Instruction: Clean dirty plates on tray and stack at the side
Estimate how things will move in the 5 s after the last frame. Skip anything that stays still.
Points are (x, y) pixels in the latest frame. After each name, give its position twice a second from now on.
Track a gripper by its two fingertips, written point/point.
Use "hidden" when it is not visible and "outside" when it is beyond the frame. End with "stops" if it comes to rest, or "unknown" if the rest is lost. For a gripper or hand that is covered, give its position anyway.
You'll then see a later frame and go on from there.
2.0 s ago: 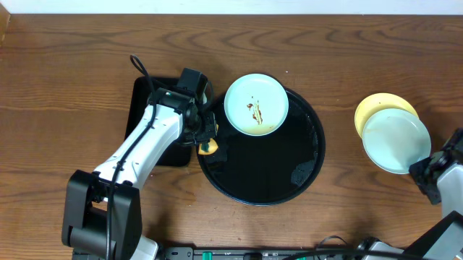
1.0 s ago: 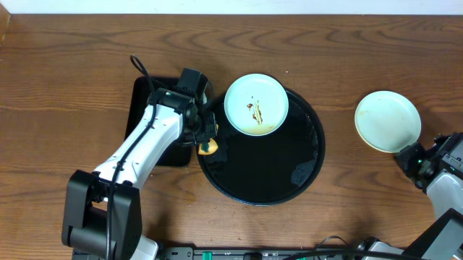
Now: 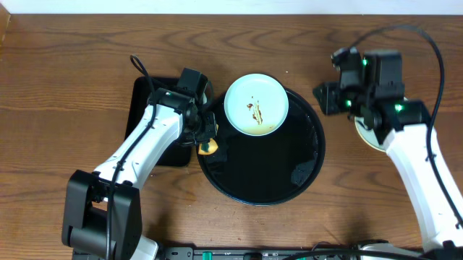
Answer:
pale green plate: (256, 105) (256, 110) (257, 115) (257, 120) (258, 123) (258, 123) (258, 123) (258, 123) (258, 123) (256, 127) (256, 129)
yellow and green sponge: (208, 140) (208, 140) (208, 140) (222, 130) (253, 114) (274, 131) (267, 130) (244, 121) (258, 126) (238, 129) (253, 134)
robot's left gripper: (204, 138)/(206, 138) (204, 138)/(206, 138) (204, 138)/(206, 138) (211, 130)/(212, 130) (250, 115)/(252, 115) (272, 131)/(274, 131) (258, 127)/(259, 127) (242, 130)/(243, 130) (251, 124)/(252, 124) (226, 126)/(228, 125) (250, 134)/(252, 134)
robot's right gripper: (313, 88)/(325, 86) (291, 98)/(301, 96) (286, 109)/(289, 109) (286, 117)/(286, 117) (287, 119)/(287, 119) (287, 119)/(287, 119) (287, 119)/(287, 119) (287, 120)/(287, 120) (288, 120)/(288, 120) (285, 120)/(285, 120) (285, 123)/(285, 123)

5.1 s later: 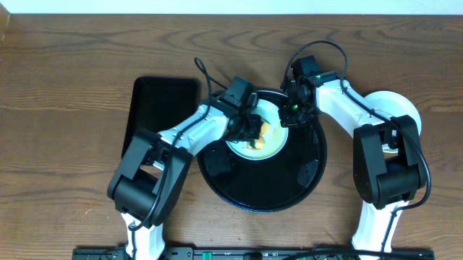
pale green plate: (256, 129) (256, 129) (256, 129) (256, 129) (256, 129) (256, 129) (262, 124) (274, 114) (279, 101) (280, 90) (282, 86)
yellow and green sponge: (258, 136) (258, 123) (238, 125) (224, 120) (213, 120) (210, 125) stops
robot's left gripper: (256, 135)/(257, 135) (250, 120)/(251, 120) (233, 130)/(234, 130) (223, 126)/(224, 125) (204, 119)/(206, 119) stops
robot's right gripper: (285, 123)/(285, 123) (285, 123)/(285, 123) (285, 123)/(285, 123) (285, 124)/(285, 124) (285, 124)/(289, 124) (284, 123)/(284, 123) (295, 108)/(295, 108) (303, 99)/(303, 99) (305, 84)/(305, 84) (294, 82)/(294, 82) (303, 76)/(303, 76)

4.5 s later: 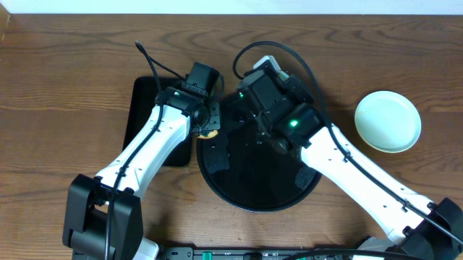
pale green plate: (280, 90) (282, 86) (285, 82) (318, 96) (363, 105) (389, 112) (390, 116) (390, 120) stops
yellow and green sponge: (210, 125) (210, 125) (210, 125) (204, 123) (183, 117) (171, 116) (170, 122) (169, 127) stops
robot's left gripper: (202, 121)/(206, 121) (202, 121)/(206, 121) (203, 121)/(205, 121) (197, 119)/(199, 119) (165, 111)/(166, 111) (164, 112)/(169, 112) (166, 110)/(167, 110) (166, 120)/(168, 120) (162, 126)/(163, 126) (158, 120)/(167, 119) (162, 134)/(174, 131)
robot's right gripper: (294, 82)/(294, 82) (303, 76)/(303, 76) (308, 75)/(308, 75) (357, 81)/(357, 81) (424, 101)/(424, 101) (412, 112)/(425, 119) (364, 113)/(378, 119) (349, 112)/(363, 116) stops

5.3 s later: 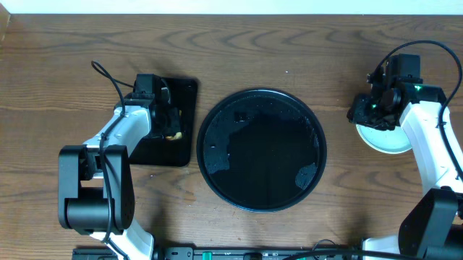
robot's left gripper: (170, 128)/(172, 128) (158, 129)/(176, 125) (150, 121)/(172, 117) (147, 158)/(173, 153) (140, 155)/(171, 151) (130, 158)/(164, 157) stops
robot's right gripper: (349, 114)/(363, 118) (349, 114)/(363, 118) (345, 110)/(365, 115) (334, 116)/(367, 122) (334, 123)/(369, 125) (345, 133)/(385, 134) (345, 133)/(385, 134) (345, 134)/(385, 135) (341, 136)/(383, 132) (339, 143)/(382, 138) (333, 150)/(373, 145)

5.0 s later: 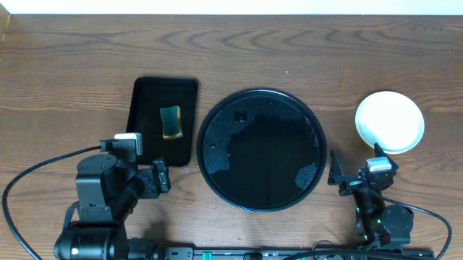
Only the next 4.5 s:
robot's left gripper: (130, 160)/(165, 158) (130, 160)/(165, 158) (130, 160)/(165, 158) (125, 168)/(160, 165) (129, 156)/(162, 154) (123, 147)/(156, 143) (124, 151)/(157, 147) stops

